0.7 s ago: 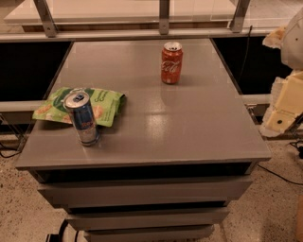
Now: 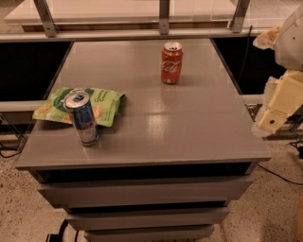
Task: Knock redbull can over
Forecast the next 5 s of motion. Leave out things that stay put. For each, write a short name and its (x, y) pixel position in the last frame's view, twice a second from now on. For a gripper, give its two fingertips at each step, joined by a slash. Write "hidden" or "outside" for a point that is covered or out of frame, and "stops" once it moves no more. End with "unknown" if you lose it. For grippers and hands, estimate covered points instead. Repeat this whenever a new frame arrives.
robot gripper with cream fingers: (256, 133)/(255, 43) (210, 138)/(208, 46) (164, 143)/(160, 49) (115, 147)/(120, 50) (66, 151)/(79, 52) (80, 137)/(89, 47) (94, 123)/(100, 42) (94, 126)/(99, 50) (92, 134)/(93, 62) (87, 144)/(85, 74) (83, 152)/(80, 82)

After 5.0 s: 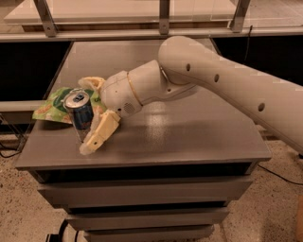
blue and silver Red Bull can: (82, 119) (82, 119) (84, 120) (90, 116) (105, 98) (128, 74) (159, 53) (179, 61) (186, 80) (192, 100) (193, 112)
robot gripper with cream fingers: (83, 152)/(80, 82) (73, 142)/(76, 93) (69, 131)/(74, 107) (75, 128)/(81, 104) (90, 110)/(95, 86) (113, 87)/(117, 63) (144, 67)/(145, 45) (166, 75)/(164, 54) (176, 94)/(175, 74) (184, 113)/(184, 93) (185, 127)/(186, 105)

